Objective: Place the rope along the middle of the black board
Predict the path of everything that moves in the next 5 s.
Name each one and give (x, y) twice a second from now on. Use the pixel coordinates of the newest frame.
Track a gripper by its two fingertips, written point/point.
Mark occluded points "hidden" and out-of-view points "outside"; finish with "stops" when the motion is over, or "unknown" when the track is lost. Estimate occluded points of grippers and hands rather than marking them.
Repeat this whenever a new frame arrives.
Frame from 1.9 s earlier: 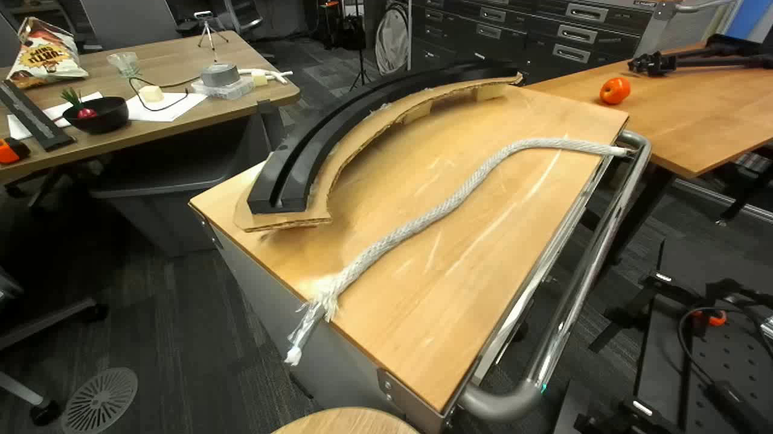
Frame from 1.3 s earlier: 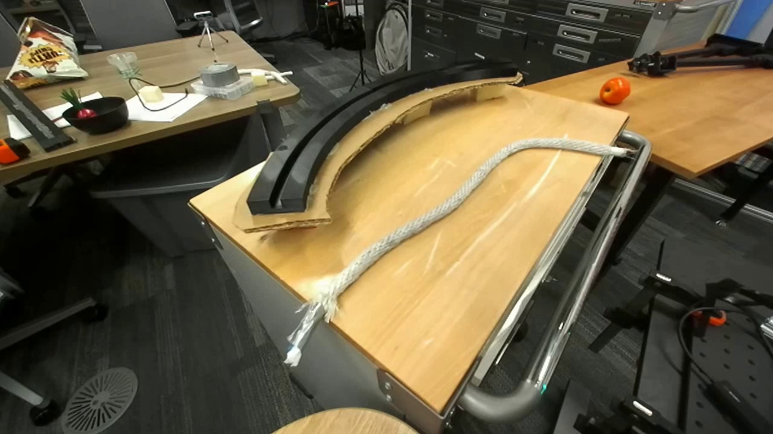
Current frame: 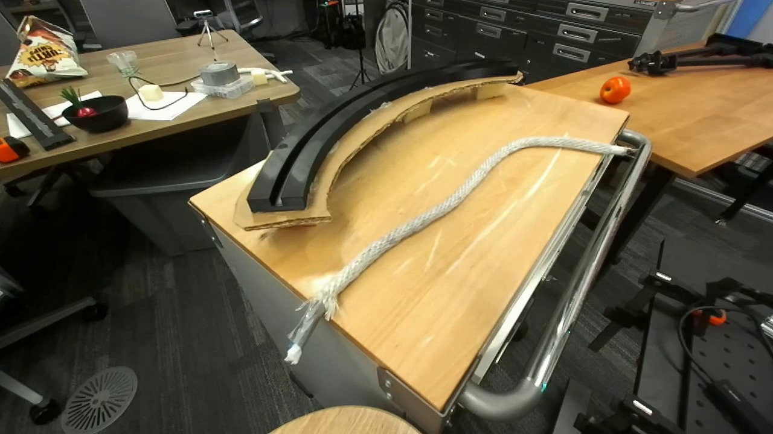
gripper: outside outside outside outside (519, 11)/(528, 27) (513, 53)/(522, 69) (502, 107)/(513, 115) (509, 105)/(520, 126) (513, 104)/(522, 131) (506, 91)/(525, 124) (480, 114)/(505, 145)

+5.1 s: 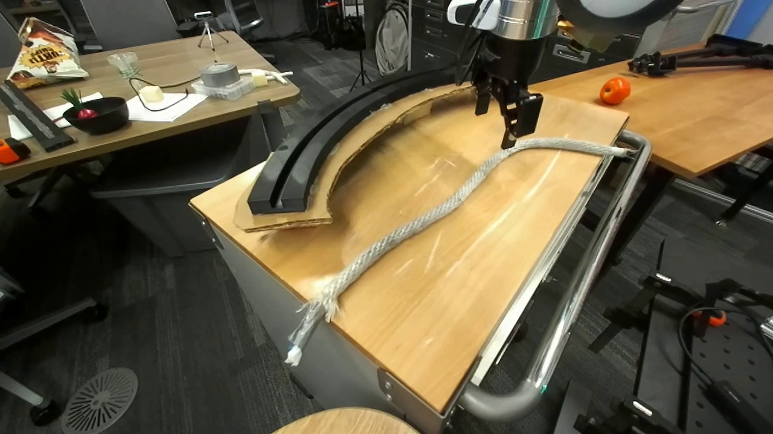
white braided rope: (452, 203) (451, 201) (450, 199) (455, 187) (477, 160) (496, 117) (484, 90) (472, 93) (455, 107) (450, 115) (448, 119)
gripper: (480, 116)/(505, 147) (485, 128)/(514, 157) (492, 140)/(509, 156) (500, 142)/(504, 146) (518, 99)/(523, 102) (523, 31)/(529, 33) (505, 25)/(511, 28) (491, 35)/(496, 38) (464, 52)/(469, 55) (452, 57)/(458, 58) (448, 70)/(453, 71)

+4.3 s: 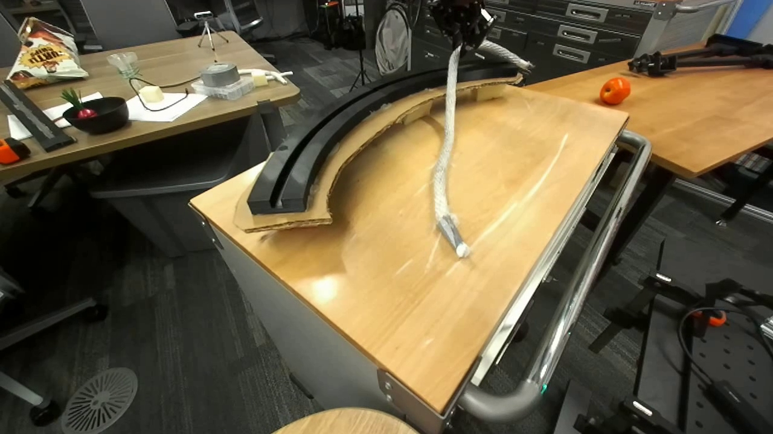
white braided rope: (451, 113) (449, 117) (447, 122) (445, 125) (438, 124) stops
gripper: (457, 55)/(462, 57) (448, 62)/(454, 64) (448, 70)/(453, 72) (446, 70)/(452, 72) (444, 66)/(449, 68) (442, 62)/(453, 66) (441, 52)/(468, 62) (448, 30)/(480, 44) (445, 46)/(477, 59) (402, 59)/(443, 68) (390, 104)/(441, 104)

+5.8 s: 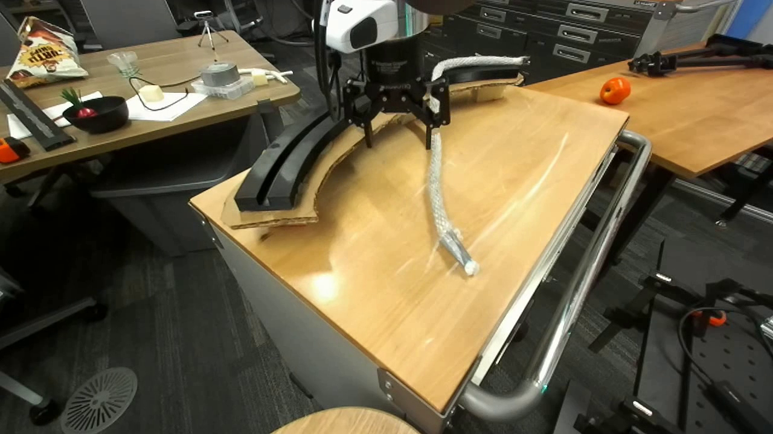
white braided rope: (435, 125) (435, 125) (435, 125) (435, 125) (432, 125) (432, 122) (432, 117) (419, 105) (404, 93) (400, 82) (397, 72)
gripper: (373, 145)/(427, 146) (365, 182)/(423, 181) (393, 205)/(453, 209) (410, 210)/(459, 215) (418, 206)/(433, 208) (424, 196)/(430, 197) (406, 153)/(412, 154) (375, 79)/(381, 83) (330, 25)/(336, 30) outside/(316, 5) outside

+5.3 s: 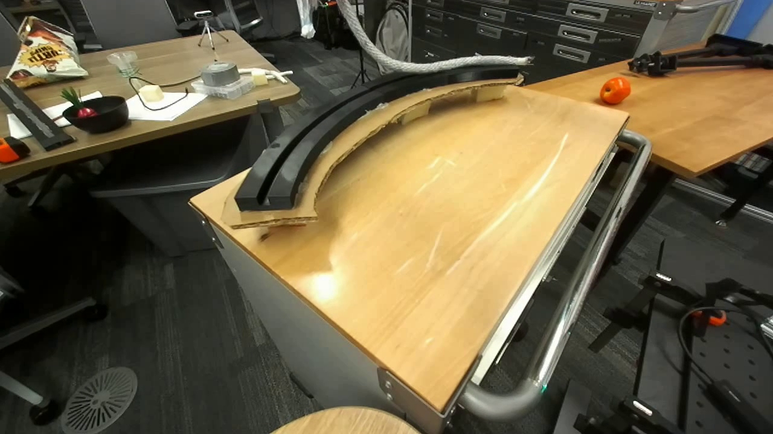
white braided rope: (395, 66) (390, 72) (389, 73) (394, 75) (398, 76) (395, 77) (389, 79) (384, 81) (379, 83) (368, 87) (362, 90)
gripper: outside (296, 12)/(302, 16) (283, 32)/(290, 35) (296, 54)/(303, 57) (310, 73)/(317, 76) (312, 80)/(319, 82) (305, 89)/(312, 90) (300, 102)/(308, 103) (299, 116)/(306, 117) (293, 138)/(300, 138) (288, 140)/(294, 141)

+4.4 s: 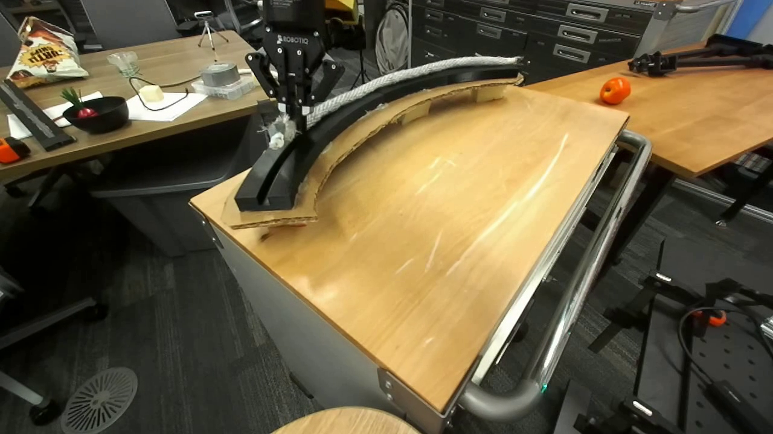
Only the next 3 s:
gripper: (295, 134)/(302, 135) (287, 140)/(294, 141) (279, 136)/(306, 140) (275, 112)/(319, 119) (274, 48)/(325, 69) (276, 57)/(326, 77) (276, 57)/(326, 77)

